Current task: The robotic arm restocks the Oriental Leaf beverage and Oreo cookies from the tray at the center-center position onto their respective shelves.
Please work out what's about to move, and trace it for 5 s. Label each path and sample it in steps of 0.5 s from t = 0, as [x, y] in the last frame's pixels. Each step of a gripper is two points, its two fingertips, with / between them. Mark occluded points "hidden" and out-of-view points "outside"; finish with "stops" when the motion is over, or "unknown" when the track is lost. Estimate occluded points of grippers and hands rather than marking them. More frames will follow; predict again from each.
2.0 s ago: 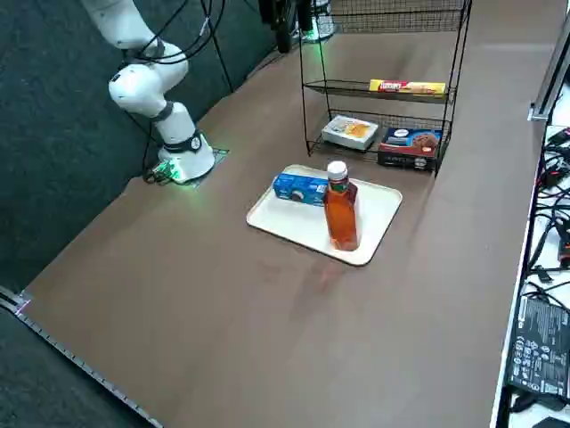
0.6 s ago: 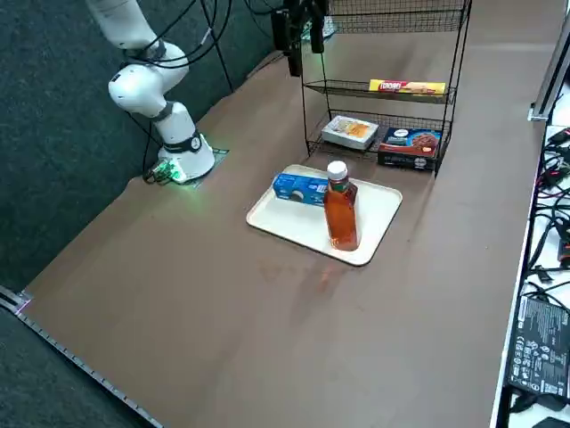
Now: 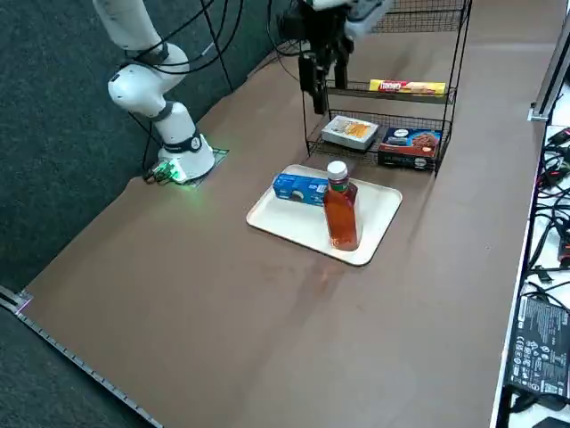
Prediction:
amber tea bottle with white cap: [340, 209] [340, 209] [340, 209] [340, 209] [340, 209] [340, 209] [340, 209] [341, 208] [342, 206] [344, 205] [344, 190]
gripper: [321, 113]/[342, 89] [335, 143]/[352, 117] [348, 163]/[363, 136] [340, 182]/[354, 156] [335, 189]/[349, 163] [333, 191]/[347, 166] [334, 196]/[347, 171] [334, 196]/[346, 174] [335, 194]/[344, 179] [336, 194]/[344, 178] [345, 168]/[355, 150]

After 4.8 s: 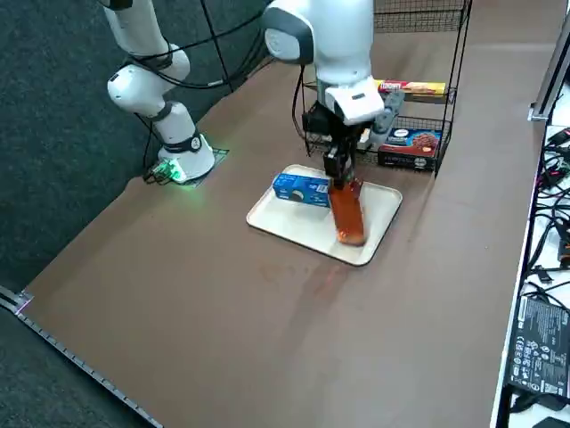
amber tea bottle with white cap: [346, 203] [342, 164] [338, 124] [334, 85] [332, 64] [334, 59] [337, 58] [338, 57] [340, 61] [343, 63] [346, 66]
gripper: [341, 183]/[350, 167] [349, 135]/[359, 115] [329, 107]/[341, 84] [316, 81]/[326, 55] [313, 64]/[323, 37] [313, 63]/[322, 37] [321, 58]/[330, 32] [325, 59]/[333, 35] [323, 60]/[332, 37] [329, 61]/[338, 39] [332, 68]/[341, 47]

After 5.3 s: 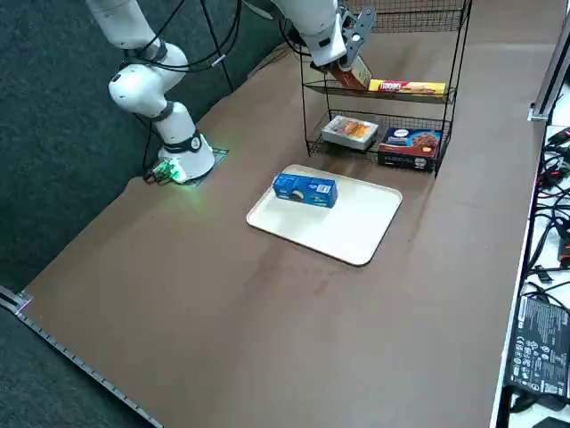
gripper: [333, 67]/[343, 47] [335, 67]/[345, 47] [338, 70]/[347, 50] [336, 72]/[349, 45] [336, 73]/[351, 41] [337, 73]/[352, 40] [335, 79]/[351, 46] [332, 81]/[349, 48] [329, 87]/[345, 55] [329, 89]/[345, 57] [334, 86]/[351, 53]

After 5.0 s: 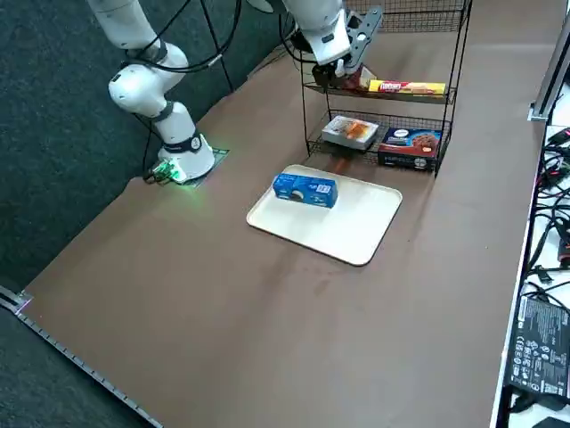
gripper: [334, 86]/[351, 53] [336, 107]/[355, 76] [328, 143]/[347, 116] [318, 168]/[335, 145] [313, 184]/[327, 162] [308, 193]/[321, 171] [310, 193]/[323, 171] [309, 194]/[321, 172] [309, 195]/[320, 174] [307, 197]/[319, 175] [301, 198]/[313, 177]

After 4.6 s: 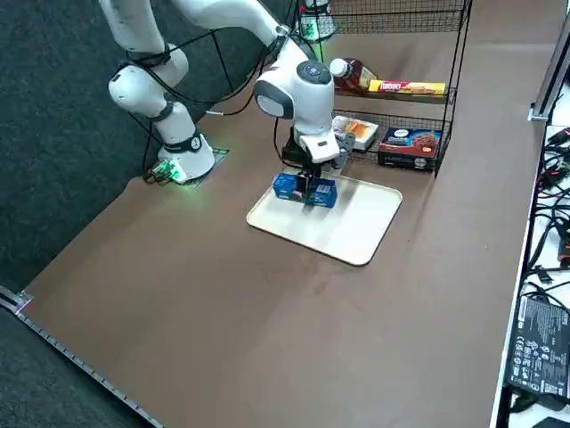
blue Oreo cookie box: [305, 190] [305, 190] [305, 191] [314, 178] [323, 165] [332, 144] [338, 102] [350, 52] [361, 1] hidden hidden
gripper: [307, 197]/[318, 176] [301, 198]/[312, 177] [300, 199]/[310, 182] [303, 198]/[310, 185] [310, 186]/[318, 173] [327, 152]/[336, 137] [331, 115]/[341, 100] [344, 65]/[355, 48] [356, 2]/outside outside outside

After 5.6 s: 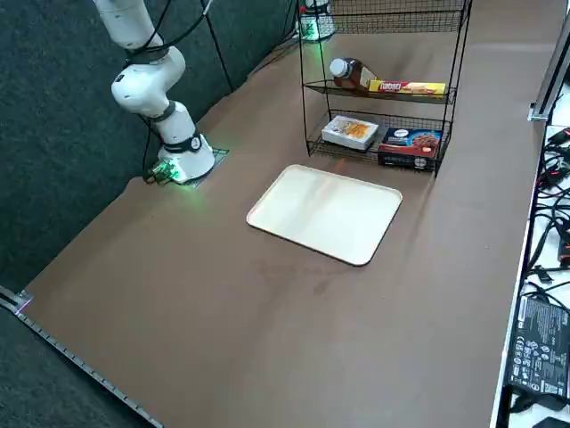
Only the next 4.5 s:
gripper: outside outside outside [370, 1]/outside [371, 2]/outside [361, 8]/outside [339, 16]/outside [321, 31]/[342, 9] [306, 43]/[327, 20] [298, 52]/[318, 30]

